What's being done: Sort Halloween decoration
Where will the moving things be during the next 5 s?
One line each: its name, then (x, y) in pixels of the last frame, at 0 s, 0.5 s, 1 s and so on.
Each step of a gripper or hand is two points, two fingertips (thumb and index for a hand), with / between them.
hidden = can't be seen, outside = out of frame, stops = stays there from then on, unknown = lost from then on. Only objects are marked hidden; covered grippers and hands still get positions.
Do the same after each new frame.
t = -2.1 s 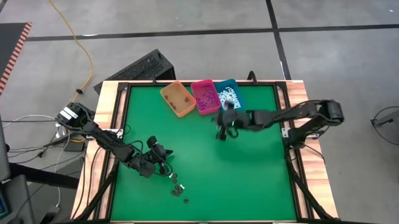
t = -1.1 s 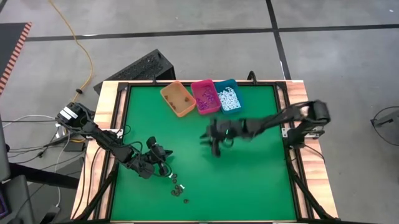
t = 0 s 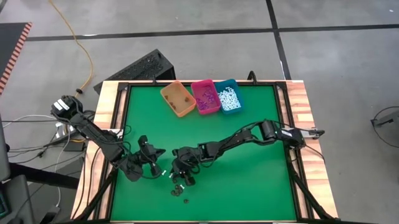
small black decoration: (175, 176) hidden hidden hidden hidden hidden (184, 106) stops
robot's right gripper: (173, 179)/(170, 173) (174, 177)/(173, 172) (174, 172)/(173, 169) (169, 143)/(169, 140) (176, 105)/(177, 101) (172, 129)/(171, 122) (170, 180)/(167, 171) (172, 186)/(170, 178) (174, 182)/(172, 174) (171, 183)/(168, 175) (168, 179)/(166, 171)

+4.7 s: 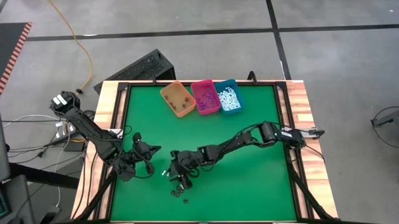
white toy bone: (164, 172) (164, 172) (163, 171) (161, 170) (161, 170) (161, 170) (161, 170) (161, 170) (161, 170) (161, 170) (158, 164)
robot's right gripper: (169, 181)/(167, 173) (169, 181)/(166, 173) (169, 179)/(166, 171) (169, 179)/(167, 171) (169, 176)/(168, 172) (166, 158)/(165, 155) (170, 110)/(171, 106) (171, 111)/(172, 104) (166, 164)/(164, 157) (161, 177)/(160, 170) (165, 175)/(163, 169)

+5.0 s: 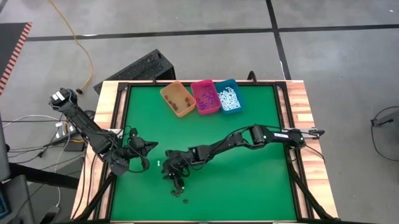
white toy bone: hidden (172, 175) (172, 175) (172, 175) hidden hidden hidden (173, 175) hidden hidden (170, 147)
robot's right gripper: (165, 175)/(163, 169) (170, 173)/(169, 169) (171, 175)/(169, 172) (170, 178)/(169, 174) (171, 179)/(170, 175) (168, 177)/(166, 174) (172, 177)/(169, 170) (171, 179)/(169, 171) (173, 177)/(171, 173) (171, 171)/(171, 171) (180, 141)/(179, 141)

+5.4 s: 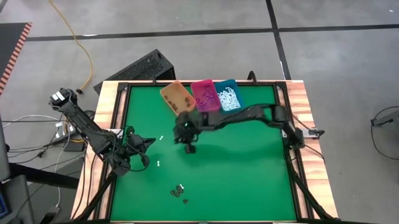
white toy bone: (161, 138) (153, 132) (149, 129) (153, 132) (161, 140) (165, 146) (165, 146) (165, 146) (165, 146) (165, 144) hidden
robot's left gripper: (156, 140)/(156, 140) (144, 126)/(144, 126) (143, 122)/(143, 122) (147, 125)/(147, 125) (168, 140)/(168, 140) (171, 146)/(171, 146) (156, 133)/(156, 133) (153, 132)/(153, 132) stops
robot's right gripper: (177, 141)/(176, 139) (167, 144)/(166, 139) (173, 142)/(172, 139) (178, 153)/(177, 150) (183, 161)/(182, 158) (183, 158)/(182, 157) (169, 156)/(169, 151) (163, 149)/(166, 139) (166, 147)/(169, 141) (168, 146)/(169, 145) (165, 140)/(165, 139)

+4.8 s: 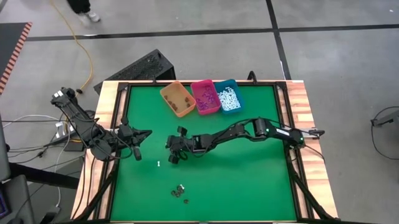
passer-by's hand: outside outside outside outside (309, 4)/(315, 8) (370, 20)/(378, 26) outside outside outside outside outside
robot's left gripper: (152, 131)/(152, 131) (151, 134)/(151, 134) (149, 133)/(149, 133) (149, 132)/(149, 132) (152, 140)/(152, 140) (157, 156)/(157, 156) (161, 162)/(161, 162) (173, 166)/(173, 166) (161, 158)/(161, 158) (155, 151)/(155, 151) (155, 150)/(155, 150)
robot's right gripper: (167, 145)/(167, 144) (173, 127)/(173, 126) (214, 98)/(215, 97) (226, 95)/(229, 92) (205, 116)/(208, 110) (203, 123)/(204, 118) (203, 124)/(204, 119) (199, 132)/(200, 127) (179, 160)/(179, 154) (160, 167)/(160, 157) (161, 163)/(161, 155)

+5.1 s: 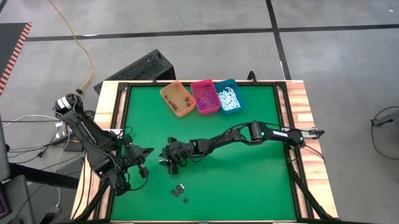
white toy bone: (162, 161) hidden hidden hidden (157, 144) (164, 149) (183, 164) (195, 177) hidden hidden hidden
robot's left gripper: (155, 150)/(155, 150) (154, 150)/(154, 150) (154, 148)/(154, 148) (153, 148)/(153, 148) (152, 138)/(152, 138) (155, 139)/(155, 139) (177, 154)/(177, 154) (172, 143)/(172, 143) (168, 140)/(168, 140) stops
robot's right gripper: (162, 163)/(162, 156) (163, 160)/(163, 159) (164, 151)/(164, 151) (187, 123)/(187, 123) (191, 131)/(191, 131) (193, 132)/(193, 131) (194, 136)/(194, 135) (203, 173)/(203, 172) (199, 199)/(198, 189) (202, 192)/(202, 190) (200, 188)/(200, 188)

